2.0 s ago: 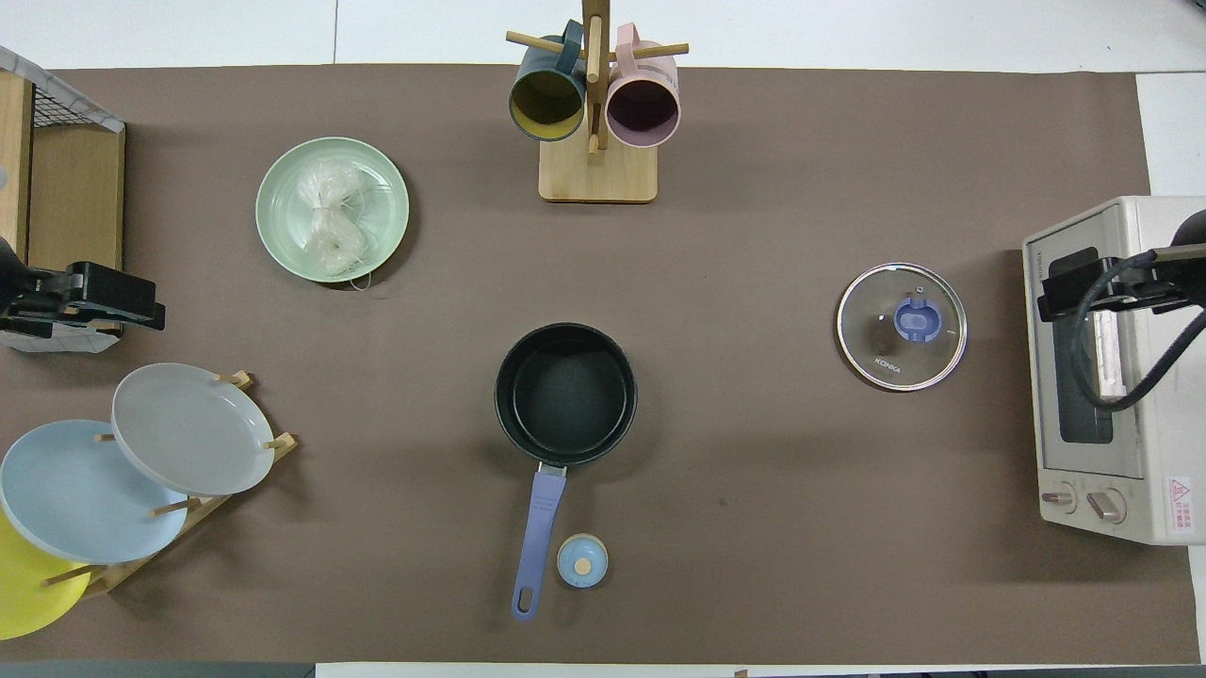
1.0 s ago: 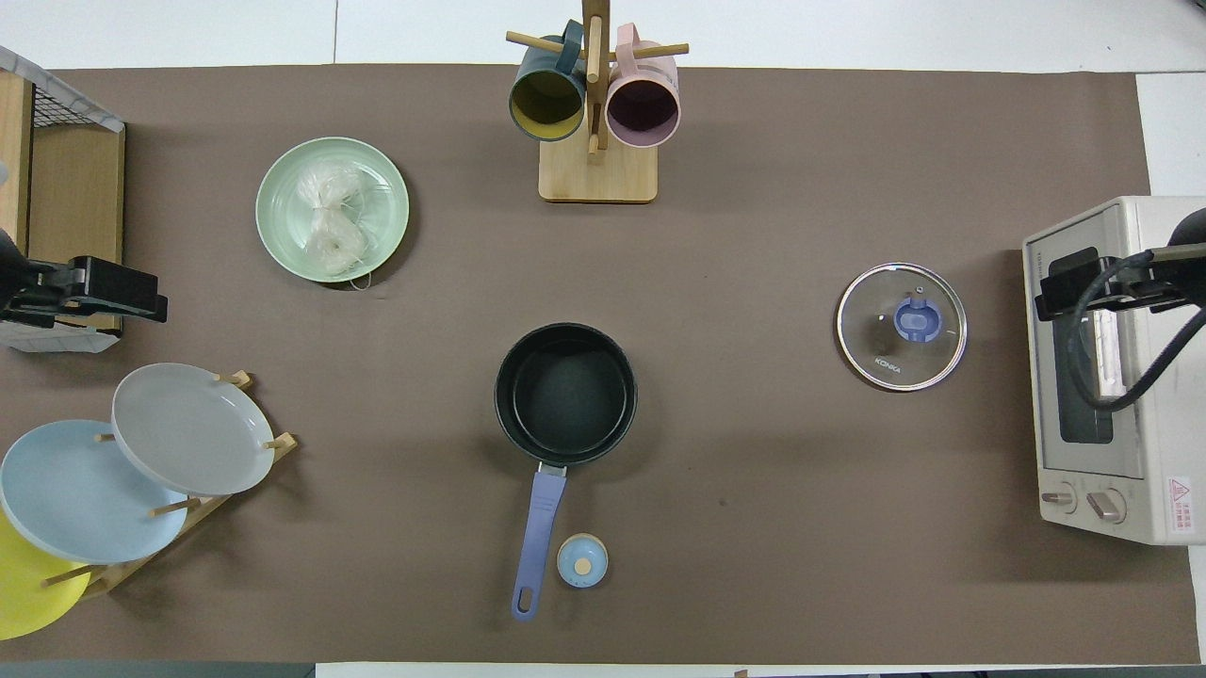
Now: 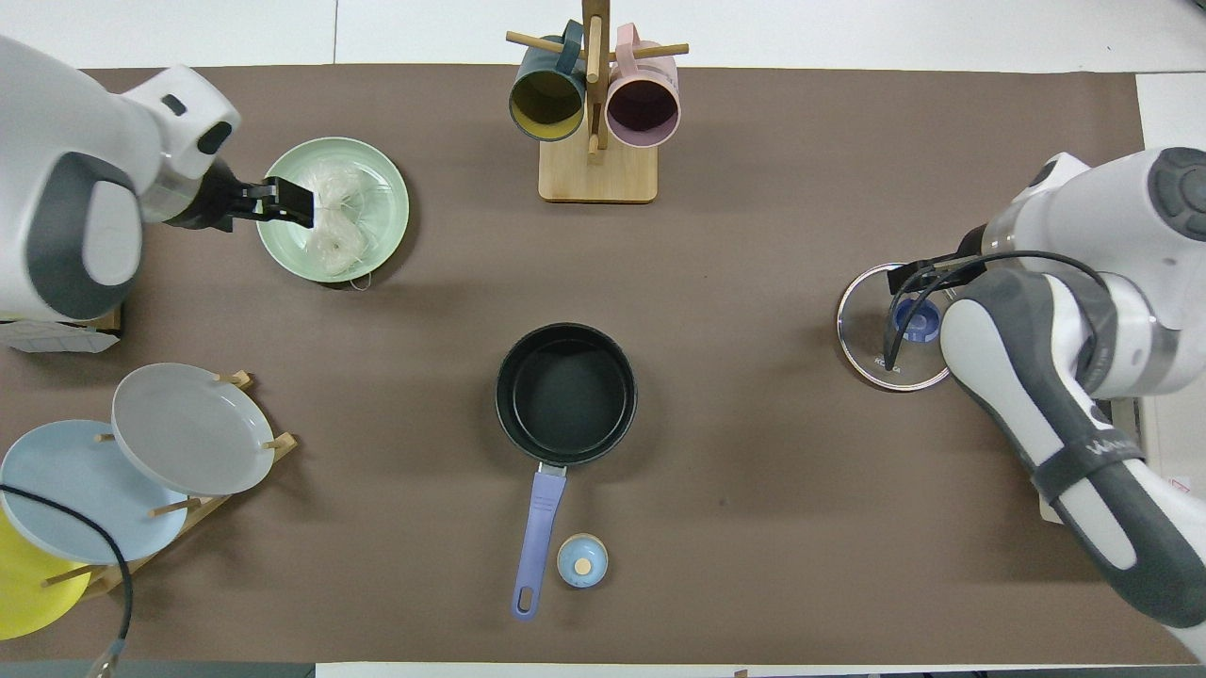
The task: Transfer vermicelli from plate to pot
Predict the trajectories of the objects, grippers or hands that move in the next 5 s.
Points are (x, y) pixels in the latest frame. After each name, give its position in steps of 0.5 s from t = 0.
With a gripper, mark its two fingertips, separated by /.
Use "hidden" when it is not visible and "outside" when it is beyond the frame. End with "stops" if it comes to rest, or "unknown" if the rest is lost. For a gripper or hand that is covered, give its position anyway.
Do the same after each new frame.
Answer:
white vermicelli bundle: (334, 215) (334, 215) (334, 215) (334, 215) (334, 214) (333, 210) (337, 211) (486, 342) (573, 419) (577, 410) (567, 403)
glass lid with blue knob: (901, 326) (901, 326) (901, 326) (901, 326) (901, 326) (901, 326) (904, 324) (934, 306) (946, 300) (877, 315) (758, 322)
robot's left gripper: (315, 216)/(242, 221) (339, 211)/(272, 216) (339, 210)/(272, 216) (355, 229)/(292, 233) (360, 230)/(309, 232) (338, 221)/(325, 221) (323, 211)/(308, 214) (496, 337)/(480, 339) (579, 426)/(564, 427) (575, 401)/(562, 402) (573, 374)/(520, 381)
robot's right gripper: (958, 277)/(890, 288) (933, 281)/(869, 293) (927, 289)/(863, 302) (930, 302)/(867, 316) (929, 308)/(869, 328) (933, 308)/(880, 328) (917, 311)/(887, 322) (958, 288)/(927, 298) (956, 285)/(920, 297) (894, 302)/(856, 310) (778, 309)/(740, 316)

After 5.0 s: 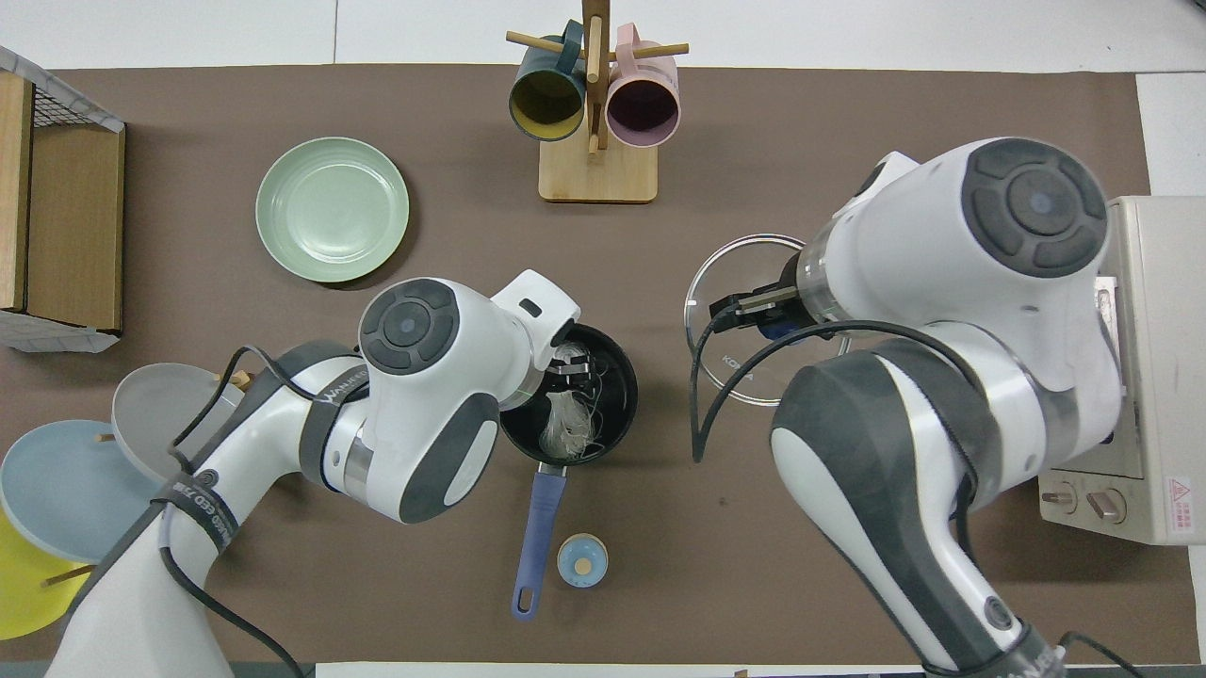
glass lid with blue knob: (769, 320) (644, 339) hidden hidden hidden hidden hidden hidden (565, 392) stops
robot's left gripper: (576, 379)/(529, 385) (437, 306)/(356, 319) (256, 314)/(163, 322) (199, 361)/(94, 368) (169, 322)/(60, 329) (184, 301)/(78, 307) (169, 320)/(60, 326) (169, 325)/(60, 331) (165, 325)/(56, 332) (134, 333)/(16, 340) (105, 345)/outside
robot's right gripper: (787, 308)/(749, 315) (659, 330)/(622, 333) (564, 359)/(529, 358) (586, 371)/(552, 370) (590, 378)/(556, 378) (585, 383)/(551, 382) (583, 385)/(549, 384) (596, 386)/(535, 384) (648, 333)/(570, 328) (929, 267)/(835, 264) (1089, 304)/(982, 303)

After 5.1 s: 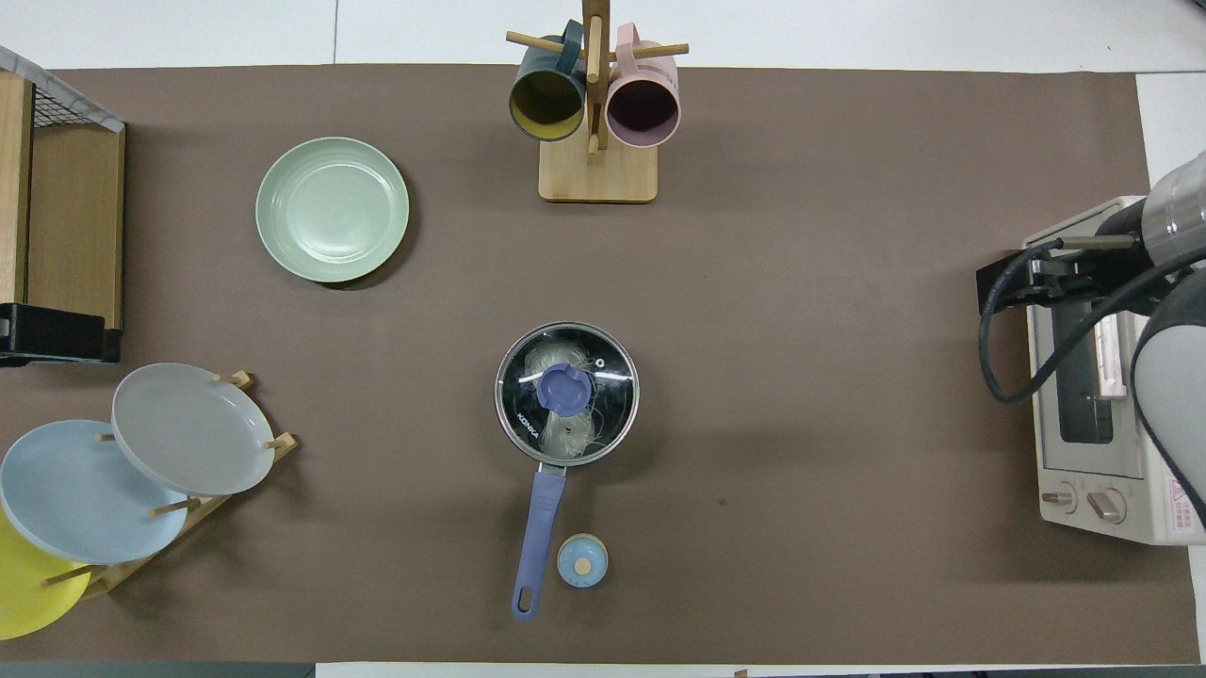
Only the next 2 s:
robot's left gripper: (104, 345)/outside (110, 346)/outside (173, 344)/(65, 350) (166, 330)/(58, 337) (167, 320)/(59, 327)
robot's right gripper: (1092, 303)/(986, 302) (1110, 303)/(1003, 300) (1170, 311)/(1065, 313) (1178, 314)/(1070, 317) (1172, 325)/(1066, 329)

